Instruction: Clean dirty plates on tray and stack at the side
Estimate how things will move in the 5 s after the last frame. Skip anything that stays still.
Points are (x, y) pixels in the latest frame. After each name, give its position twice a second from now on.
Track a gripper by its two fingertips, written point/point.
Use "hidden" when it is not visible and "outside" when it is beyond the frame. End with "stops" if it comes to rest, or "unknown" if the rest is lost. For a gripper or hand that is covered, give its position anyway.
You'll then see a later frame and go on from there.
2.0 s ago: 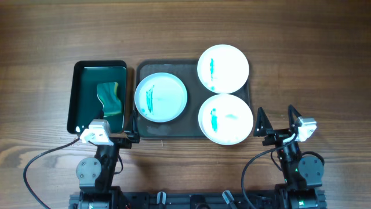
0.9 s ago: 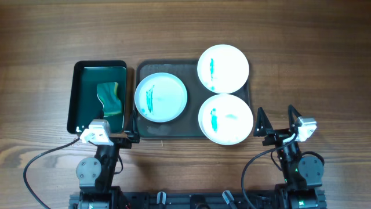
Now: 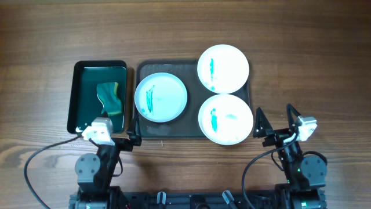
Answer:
green and yellow sponge: (110, 99) (110, 99) (110, 99) (110, 99) (110, 99) (110, 99) (110, 99) (110, 99) (111, 99) (112, 100) (133, 90)
robot's left gripper: (107, 113)/(135, 115) (101, 99)/(132, 97) (107, 85)/(135, 78) (105, 83)/(134, 76) (99, 82)/(128, 74) (93, 83)/(122, 73) (97, 88)/(124, 79) (98, 98)/(112, 92) (109, 99)/(116, 97) (113, 98)/(113, 98) (122, 81)/(123, 81)
robot's right gripper: (259, 108)/(287, 104) (252, 94)/(281, 92) (238, 70)/(260, 72) (188, 84)/(204, 83) (182, 92)/(194, 91) (185, 94)/(185, 94) (186, 95)/(186, 95) stops

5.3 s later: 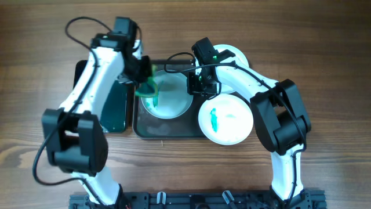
green and yellow sponge: (147, 84) (162, 94) (169, 99) (157, 93) (169, 100) (166, 89) (170, 96) (175, 85) (156, 81) (133, 77) (105, 74)
light blue plate: (167, 95) (167, 95) (167, 94) (166, 92) (166, 94) (165, 91) (165, 94) (165, 93) (165, 93) (167, 92) (174, 84)
robot's left gripper: (146, 80)/(146, 80) (154, 92)/(154, 92) (175, 95)/(176, 95) (146, 91)/(146, 91) (174, 98)/(174, 98) (153, 86)/(153, 86) (176, 95)/(176, 95) (167, 86)/(167, 86) (145, 94)/(145, 94) (130, 68)/(130, 68) (99, 67)/(99, 67)
robot's right gripper: (192, 94)/(192, 94) (191, 94)/(192, 94) (191, 93)/(192, 93) (189, 93)/(189, 93) (190, 94)/(190, 94) (190, 93)/(190, 93) (190, 94)/(190, 94) (190, 94)/(190, 94) (189, 93)/(189, 94) (189, 94)/(190, 94) (196, 77)/(196, 77)

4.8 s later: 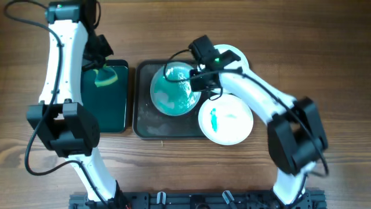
green and yellow sponge: (106, 74) (104, 73) (104, 73) (105, 73) (110, 72) (123, 69) (134, 67) stops
light blue plate: (176, 89) (172, 76) (177, 67) (188, 83) (270, 62) (289, 86) (286, 91) stops
white plate: (225, 119) (225, 119) (225, 119) (225, 119) (225, 119) (225, 119) (225, 119) (225, 119) (215, 115) (198, 108) (181, 101)
robot's left gripper: (100, 67)/(100, 67) (99, 67)/(99, 66) (99, 67)/(99, 66) (99, 67)/(99, 67) (105, 65)/(105, 65) (118, 63)/(119, 63) (132, 60)/(132, 60) stops
robot's right gripper: (200, 83)/(200, 83) (192, 72)/(193, 72) (189, 64)/(189, 64) (196, 72)/(196, 72) (313, 77)/(313, 77) (309, 100)/(313, 103) (266, 101)/(274, 106) (250, 125)/(258, 126) (251, 127)/(252, 127) (209, 110)/(209, 110) (196, 104)/(204, 107)

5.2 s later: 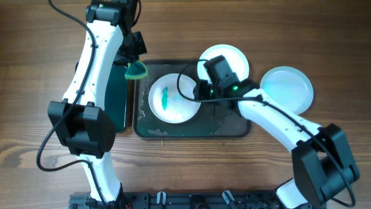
green and yellow sponge: (136, 67) (136, 67) (158, 92) (178, 98) (168, 100) (168, 99) (172, 97) (170, 103) (179, 101) (169, 102) (181, 93)
robot's left gripper: (132, 60)/(133, 60) (133, 60)/(133, 60) (159, 88)/(159, 88) (180, 98)/(180, 98) (155, 98)/(155, 98) (177, 105)/(177, 105) (159, 92)/(159, 92) (173, 106)/(173, 106) (177, 94)/(177, 94) (160, 98)/(160, 98) (187, 91)/(187, 91)
robot's right gripper: (195, 91)/(207, 92) (198, 98)/(198, 98) stops

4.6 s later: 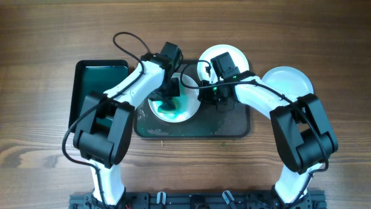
green and yellow sponge: (167, 103) (185, 91) (165, 82) (145, 73) (137, 70) stops
white plate: (174, 98) (174, 96) (174, 98) (173, 99) (183, 99) (191, 90) (188, 77) (206, 75) (256, 76) (292, 87) (288, 89)
robot's left gripper: (171, 100)/(171, 100) (181, 88)/(181, 88) (154, 96)/(154, 96) (135, 65)/(135, 65) stops
robot's right gripper: (199, 99)/(199, 99) (199, 99)/(199, 99) (196, 101)/(196, 101) (197, 104)/(197, 104) (208, 99)/(208, 99) (217, 90)/(218, 90) (206, 78)/(206, 78) (211, 88)/(211, 88) (258, 73)/(258, 74) (314, 108)/(315, 108) (305, 90)/(314, 98)

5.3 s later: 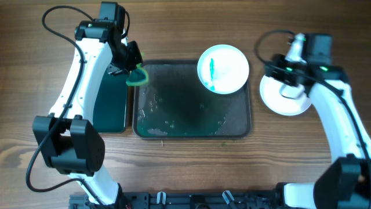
green and yellow sponge: (137, 72) (137, 71) (140, 71) (143, 70) (146, 70) (158, 78) (169, 89) (188, 95) (193, 93) (184, 87) (194, 87)
white plate: (223, 69) (223, 69) (212, 77) (200, 86) (189, 95) (189, 94) (188, 94) (188, 93) (188, 92) stops
robot's left gripper: (134, 67)/(134, 67) (134, 66)/(134, 66) (134, 66)/(134, 66) (134, 66)/(134, 66) (144, 65)/(144, 65) (153, 69)/(153, 69) (172, 88)/(172, 88) (201, 97)/(202, 97) (171, 92)/(171, 92) (191, 84)/(191, 84) (179, 82)/(179, 82)
robot's right gripper: (261, 64)/(274, 68) (244, 64)/(255, 65) (247, 65)/(249, 65) (237, 77)/(238, 77) (213, 90)/(216, 90) (212, 95)/(212, 95) (212, 95)/(212, 96) stops

